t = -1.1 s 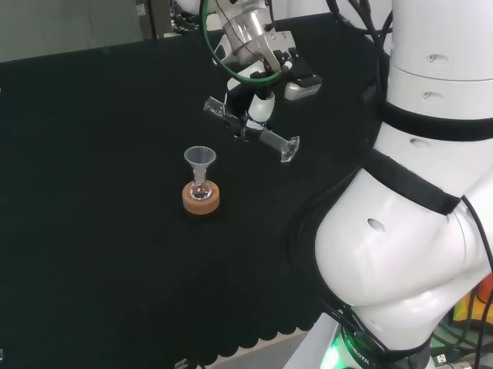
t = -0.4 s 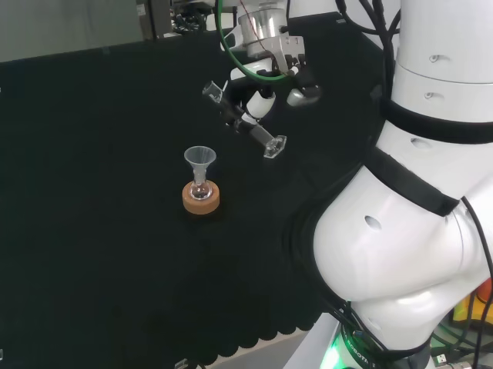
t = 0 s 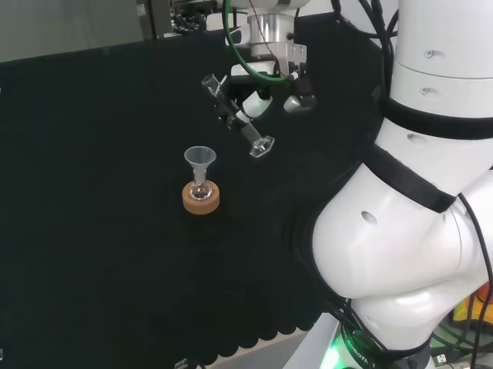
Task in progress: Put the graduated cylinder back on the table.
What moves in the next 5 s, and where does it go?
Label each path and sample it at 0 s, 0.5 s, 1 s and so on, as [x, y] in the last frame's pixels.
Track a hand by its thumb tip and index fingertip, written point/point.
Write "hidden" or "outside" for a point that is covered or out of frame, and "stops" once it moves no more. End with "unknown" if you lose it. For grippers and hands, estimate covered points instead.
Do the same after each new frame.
clear graduated cylinder: [236, 115] [226, 112] [219, 114] [214, 115] [213, 114] [216, 117] [219, 119] [220, 120] stops
black and white robot hand: [230, 121]/[218, 107] [220, 119]/[211, 104] [213, 121]/[204, 105] [209, 122]/[200, 107] [207, 121]/[199, 106] [210, 125]/[203, 108] [212, 127]/[205, 110] [213, 128]/[206, 111] stops

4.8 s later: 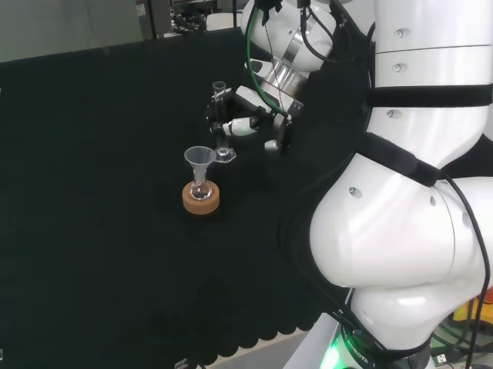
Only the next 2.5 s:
black and white robot hand: [216, 129]/[210, 112] [217, 128]/[208, 112] [216, 128]/[208, 108] [221, 120]/[213, 94] [230, 107]/[224, 75] [239, 93]/[234, 56]

